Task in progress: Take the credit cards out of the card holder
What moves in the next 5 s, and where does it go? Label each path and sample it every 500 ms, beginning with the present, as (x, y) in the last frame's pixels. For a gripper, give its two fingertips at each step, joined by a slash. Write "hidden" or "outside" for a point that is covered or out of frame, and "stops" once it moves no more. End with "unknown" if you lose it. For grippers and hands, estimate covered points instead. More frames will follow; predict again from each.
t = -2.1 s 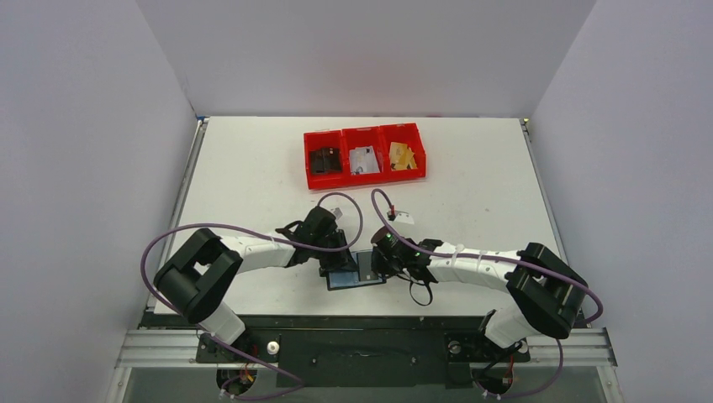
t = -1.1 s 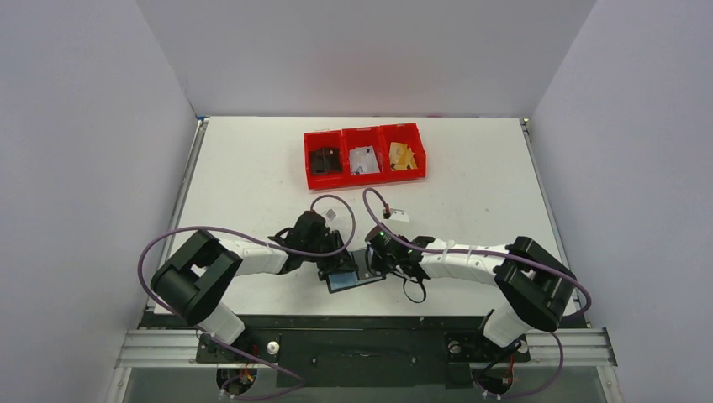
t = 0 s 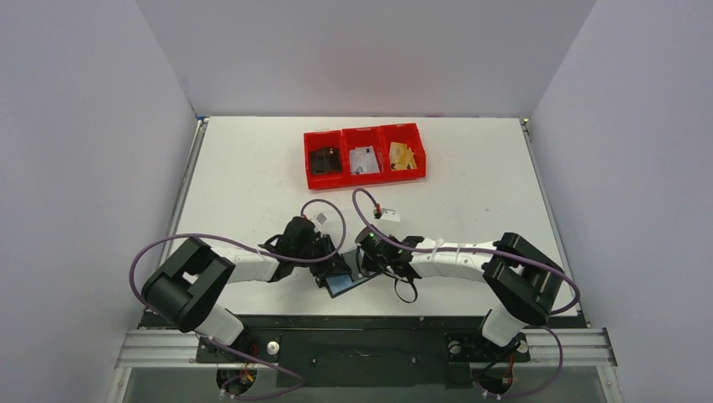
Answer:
black credit card: (356, 264) (354, 265) (352, 265) (351, 265) (347, 266) (342, 267) (340, 268) (339, 269) (336, 270) (336, 267) (343, 251)
robot's left gripper: (348, 271)/(350, 270) (349, 272)/(349, 272) (349, 272)/(349, 272) (350, 273)/(350, 273) (345, 274)/(345, 274) (339, 275)/(339, 275) (336, 276)/(336, 276) (333, 276)/(333, 276) (330, 277)/(330, 277) (332, 274)/(332, 274) (337, 259)/(337, 259)
robot's right gripper: (365, 262)/(365, 262) (364, 262)/(364, 262) (363, 262)/(363, 262) (363, 261)/(363, 261) (364, 260)/(364, 260) (363, 260)/(363, 260) (363, 259)/(363, 259) (363, 259)/(363, 259) (370, 260)/(370, 260) (364, 246)/(379, 249) (355, 249)/(368, 252)

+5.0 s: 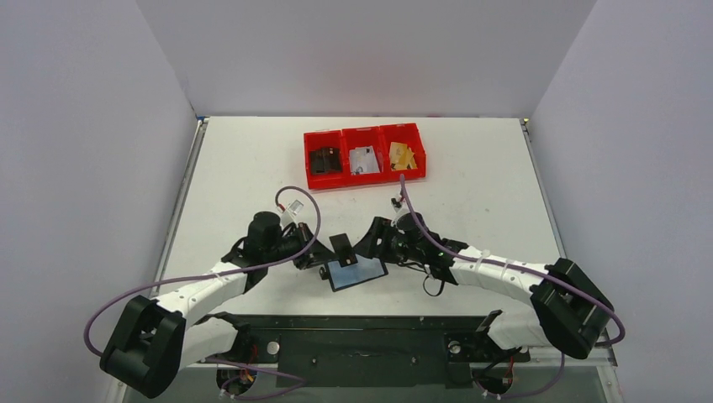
black credit card: (343, 249) (346, 236) (346, 235) (342, 235) (340, 234) (337, 216) (333, 192) (330, 169) (327, 162) stops
robot's left gripper: (338, 257)/(338, 257) (341, 244)/(341, 244) (341, 245)/(341, 245) (340, 246)/(342, 244) (342, 239)/(343, 237) (344, 234)/(344, 234) (338, 200)/(338, 200) (332, 166)/(332, 166) (327, 154)/(327, 154) (329, 155)/(332, 153) (325, 150)/(331, 146)
robot's right gripper: (354, 249)/(367, 252) (352, 240)/(359, 244) (354, 236)/(354, 236) (350, 237)/(350, 237) (349, 237)/(349, 237) (353, 236)/(358, 243) (381, 223)/(394, 230) (403, 230)/(417, 236) stops

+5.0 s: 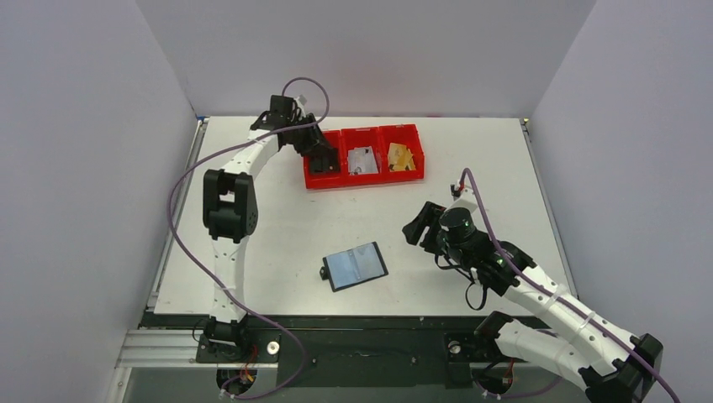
robot's left gripper: (324, 149)/(330, 146) (321, 162)/(329, 158) (336, 215)/(345, 213) (326, 254)/(335, 251) (323, 264)/(332, 261) (323, 270)/(329, 268) (326, 270)/(329, 269) (332, 263)/(335, 262) (333, 262)/(336, 261) (328, 253)/(332, 252) (348, 241)/(352, 240)
robot's right gripper: (405, 228)/(421, 234) (404, 229)/(421, 234) (402, 236)/(418, 242) (389, 248)/(405, 251) (379, 254)/(392, 256) (369, 260)/(376, 260) (370, 264)/(375, 264) (364, 266)/(366, 266) (353, 266)/(355, 266) (349, 266)/(350, 267) (346, 267)/(347, 267)

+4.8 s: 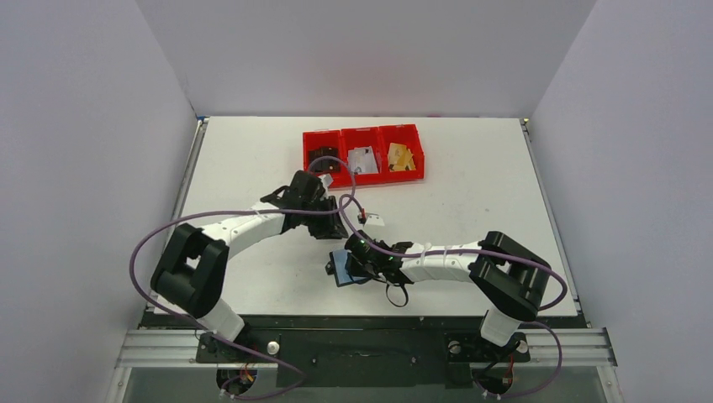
robot's left gripper: (343, 237)/(347, 235) (352, 247)/(355, 246) (352, 250)/(353, 249) (352, 250)/(354, 249) (340, 241)/(343, 240) (355, 241)/(359, 240) (349, 265)/(350, 265) (349, 264)/(350, 264) (350, 254)/(354, 253) (360, 256)/(365, 255) (362, 258)/(364, 258)
robot's right gripper: (346, 267)/(347, 267) (346, 267)/(347, 267) (342, 254)/(346, 255) (380, 248)/(387, 250) (374, 260)/(379, 261) (375, 257)/(381, 258) (380, 262)/(382, 263) (371, 263)/(372, 263) (373, 260)/(375, 261) (379, 252)/(386, 253) (379, 261)/(381, 262)

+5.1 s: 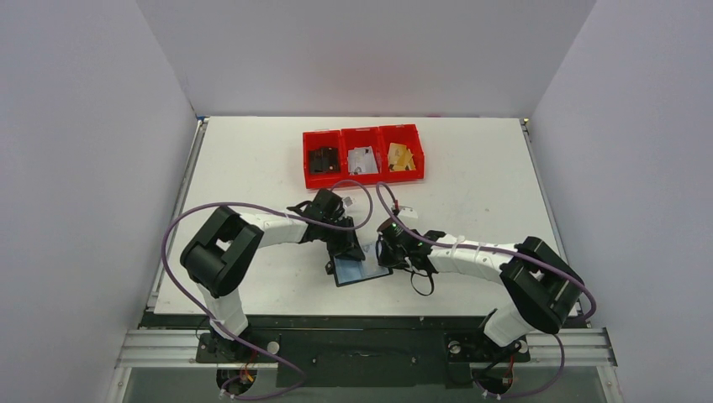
card holder with blue sleeves: (361, 264) (361, 264) (357, 263) (352, 262) (349, 263) (346, 264) (344, 264) stops
silver credit card: (374, 259) (373, 259) (367, 257) (361, 256) (357, 256) (354, 256) (351, 257) (348, 258) (345, 259) (342, 260) (338, 262)
robot's left gripper: (362, 258)/(364, 258) (362, 258)/(365, 257) (358, 257)/(360, 256) (352, 257)/(354, 255) (347, 258)/(349, 257) (347, 258)/(347, 258) (344, 259)/(344, 259) (339, 262)/(339, 262) (336, 265)/(336, 265) (330, 267)/(330, 267) (326, 270)/(326, 270)
robot's right gripper: (379, 261)/(381, 262) (379, 261)/(379, 261) (375, 260)/(375, 260) (370, 258)/(370, 258) (367, 256)/(367, 256) (366, 256)/(366, 256) (364, 255)/(364, 255) stops

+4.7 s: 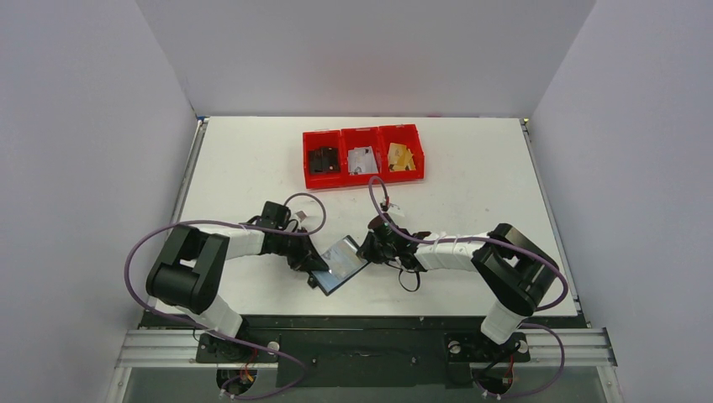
silver credit card: (341, 260) (337, 263) (327, 266) (321, 260) (326, 239) (341, 220) (354, 208) (360, 212) (363, 211) (369, 201) (366, 168)
robot's left gripper: (327, 268)/(327, 268) (324, 270)/(324, 270) (314, 273)/(314, 273) (313, 261)/(313, 261) (319, 243)/(319, 243) (334, 214)/(334, 214) (344, 212)/(344, 212) (351, 216)/(351, 216) (351, 219)/(353, 216) (339, 220)/(346, 215) (329, 228)/(339, 224)
robot's right gripper: (360, 254)/(360, 254) (360, 254)/(360, 254) (360, 254)/(360, 254) (362, 250)/(367, 251) (364, 221)/(379, 225) (358, 223)/(368, 226) (360, 218)/(366, 220) (367, 211)/(367, 212) (368, 210)/(368, 210) (376, 200)/(376, 200) (368, 162)/(368, 162)

